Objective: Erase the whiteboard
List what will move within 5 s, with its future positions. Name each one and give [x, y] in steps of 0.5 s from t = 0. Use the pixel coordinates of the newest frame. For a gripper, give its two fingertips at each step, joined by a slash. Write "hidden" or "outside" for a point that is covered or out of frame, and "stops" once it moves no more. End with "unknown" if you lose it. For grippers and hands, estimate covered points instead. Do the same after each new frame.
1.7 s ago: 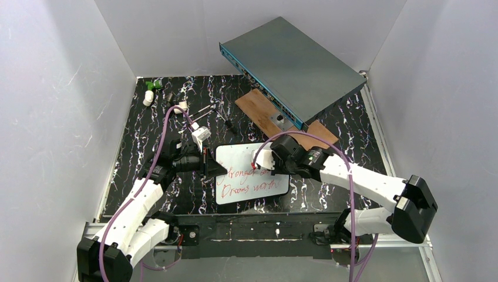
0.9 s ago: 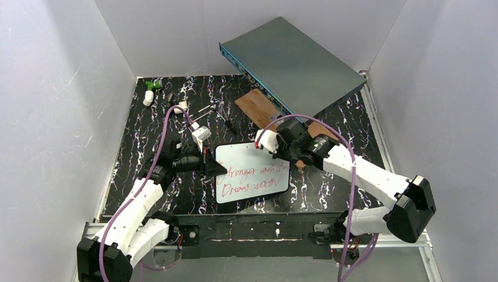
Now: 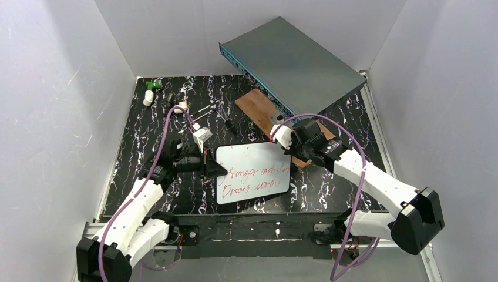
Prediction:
robot's right gripper: [297, 150]/[299, 148] [296, 155]/[297, 153] [297, 153]/[298, 151] [295, 152]/[296, 149] [295, 157]/[296, 155] [298, 147]/[299, 144] [296, 150]/[296, 147] [297, 157]/[297, 154] [296, 145]/[297, 142] [295, 148]/[296, 146] [292, 162]/[293, 160]

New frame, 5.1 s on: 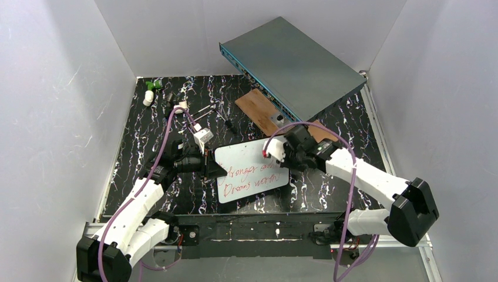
small whiteboard with red writing: [252, 170] [253, 171] [254, 172] [258, 176] [259, 178] [259, 180] [259, 182] [260, 181] [259, 178] [258, 176] [257, 173]
robot's left gripper: [227, 173]/[227, 173] [227, 173]/[227, 174] [228, 175]/[228, 175] [230, 178]/[231, 179] [231, 180]/[232, 180] [232, 182]/[233, 182] [233, 183]/[233, 183] [233, 180]/[233, 181] stops
robot's right gripper: [293, 164]/[293, 161] [287, 166]/[287, 163] [281, 168]/[281, 166] [291, 167]/[292, 164] [302, 155]/[303, 153] [277, 167]/[278, 164] [263, 181]/[262, 178] [267, 172]/[267, 170] [264, 186]/[264, 183] [268, 170]/[268, 167] [268, 169]/[268, 167]

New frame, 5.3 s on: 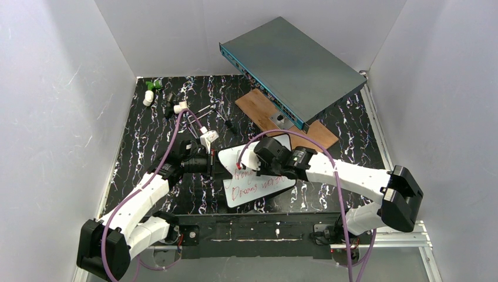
robot's right gripper: [271, 165]/[271, 162] [270, 175]/[270, 172] [276, 163]/[276, 160] [273, 171]/[273, 169] [278, 160]/[278, 157] [274, 174]/[274, 171] [280, 160]/[281, 157] [273, 171]/[274, 168] [280, 161]/[281, 158] stops

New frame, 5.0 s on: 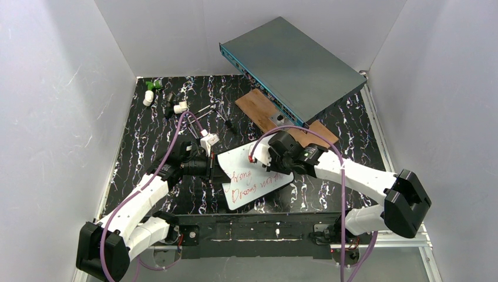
robot's right gripper: [278, 165]/[279, 163] [282, 161]/[282, 159] [285, 161]/[285, 158] [282, 171]/[282, 169] [287, 163]/[287, 160] [285, 162]/[286, 159] [286, 165]/[286, 162] [293, 156]/[293, 153] [288, 166]/[288, 164] [295, 155]/[295, 153] [292, 157]/[293, 154]

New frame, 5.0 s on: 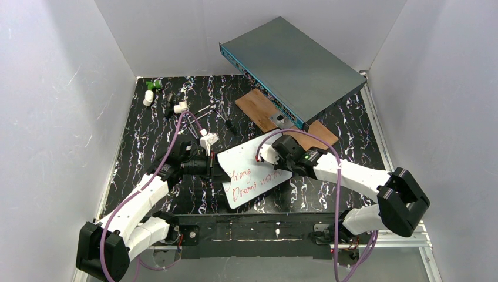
robot's right gripper: [291, 160]/[292, 158] [292, 153]/[292, 151] [286, 149]/[287, 147] [294, 163]/[295, 161] [292, 152]/[293, 150] [296, 172]/[296, 169] [298, 156]/[299, 154] [295, 161]/[295, 159] [293, 163]/[294, 160] [259, 161]/[260, 158] [264, 193]/[264, 190]

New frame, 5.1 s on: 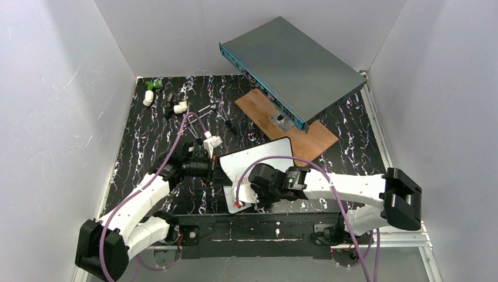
small whiteboard with red writing: [258, 175] [255, 170] [256, 171] [253, 165] [240, 162] [228, 159] [200, 147] [191, 143] [195, 146] [203, 151] [215, 158]
green and black eraser: hidden hidden hidden hidden hidden [284, 187] [265, 185] [256, 185] [257, 186] [258, 186] [258, 181]
robot's left gripper: [232, 183]/[233, 183] [232, 179]/[232, 179] [232, 181]/[232, 181] [231, 178]/[231, 178] [231, 180]/[231, 181] [222, 183]/[223, 184] [200, 174]/[201, 174] [173, 167]/[174, 167] [176, 169]/[177, 169] [180, 169]/[181, 169] [190, 174]/[191, 174]
robot's right gripper: [264, 195]/[264, 192] [259, 168]/[259, 166] [253, 185]/[252, 182] [261, 167]/[261, 165] [254, 183]/[254, 180] [282, 184]/[282, 181] [277, 187]/[277, 184] [256, 183]/[256, 181] [257, 187]/[258, 174] [259, 194]/[259, 189] [257, 192]/[259, 179]

